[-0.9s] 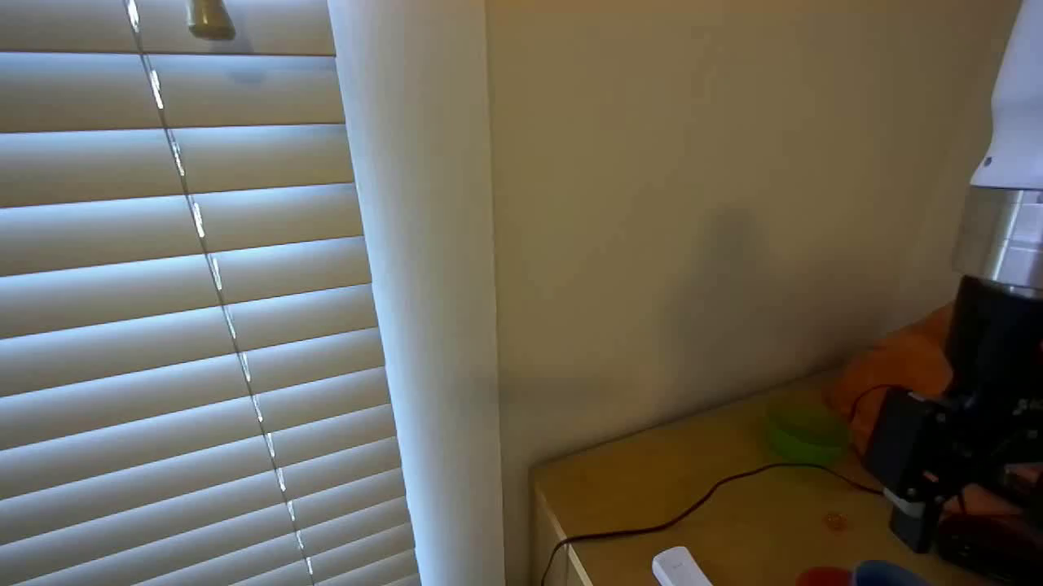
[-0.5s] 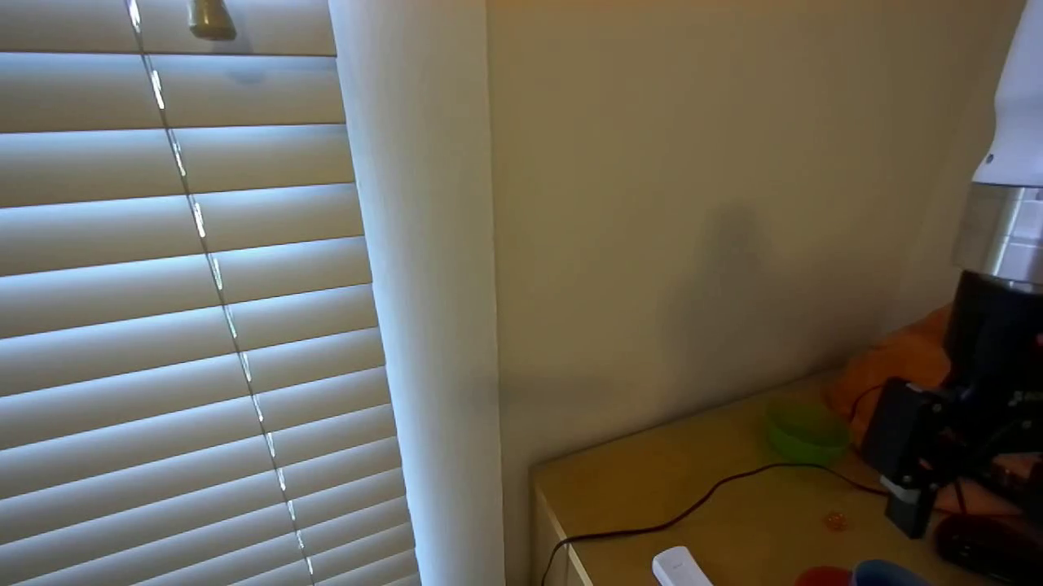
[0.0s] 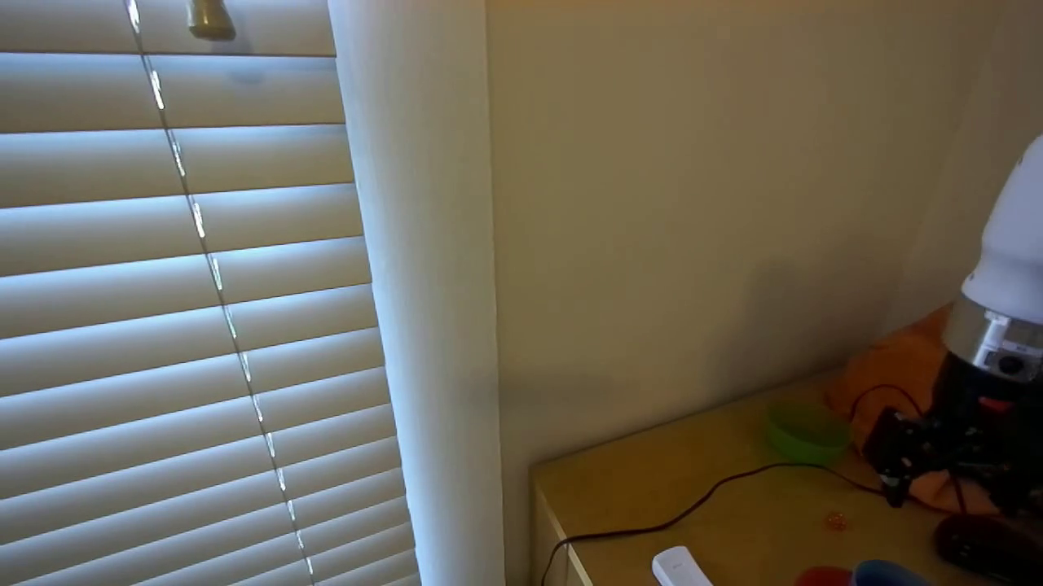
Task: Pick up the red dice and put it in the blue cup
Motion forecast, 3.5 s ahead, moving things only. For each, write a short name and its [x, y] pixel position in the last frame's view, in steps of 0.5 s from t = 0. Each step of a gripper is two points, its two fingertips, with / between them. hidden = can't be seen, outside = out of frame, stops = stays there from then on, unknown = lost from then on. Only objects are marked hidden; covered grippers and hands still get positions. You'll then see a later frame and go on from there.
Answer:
red dice: [834, 521] [834, 521] [833, 520] [830, 519] [866, 504] [913, 485] [952, 557] hidden
gripper: [996, 506]/[894, 501] [961, 545]/[869, 528] [883, 530]/[811, 512] [843, 525]/[812, 518] [841, 495]/[824, 492] [913, 481]/[893, 479] [952, 558]/[930, 557] outside

